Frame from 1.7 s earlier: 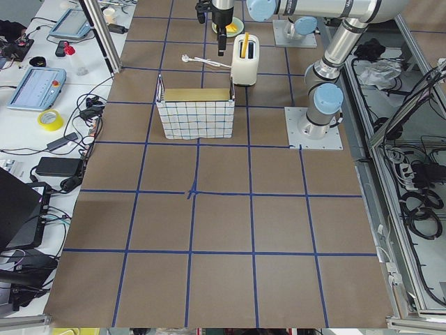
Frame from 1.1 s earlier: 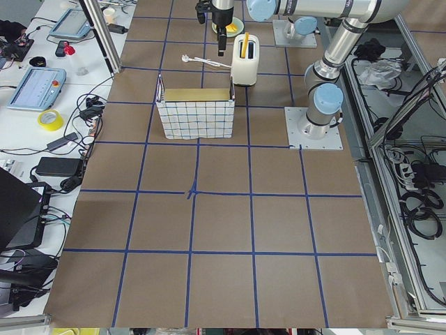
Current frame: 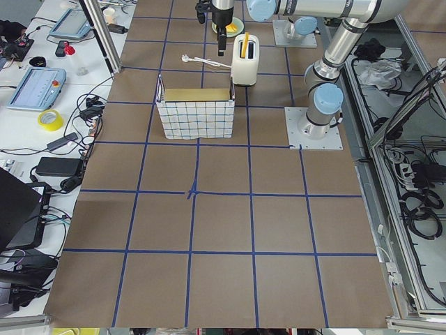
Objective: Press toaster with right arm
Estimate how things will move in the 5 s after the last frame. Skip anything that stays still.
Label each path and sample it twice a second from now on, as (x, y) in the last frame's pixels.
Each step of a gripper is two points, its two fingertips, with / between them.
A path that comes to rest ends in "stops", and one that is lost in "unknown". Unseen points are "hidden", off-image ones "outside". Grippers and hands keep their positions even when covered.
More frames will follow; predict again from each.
robot's right gripper: outside outside (253, 5)/(253, 2) (255, 20)/(255, 20) (248, 29)/(248, 29) (246, 32)/(246, 32) (246, 33)/(246, 33) (246, 34)/(246, 34) (247, 37)/(247, 37) (248, 40)/(248, 40) (248, 42)/(248, 42)

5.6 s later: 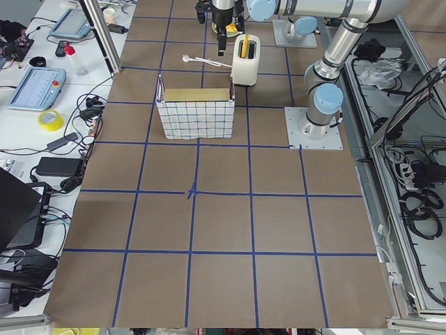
robot's right gripper: (243, 37)/(243, 37) (234, 23)/(234, 22) (222, 5)/outside outside outside outside outside outside stops

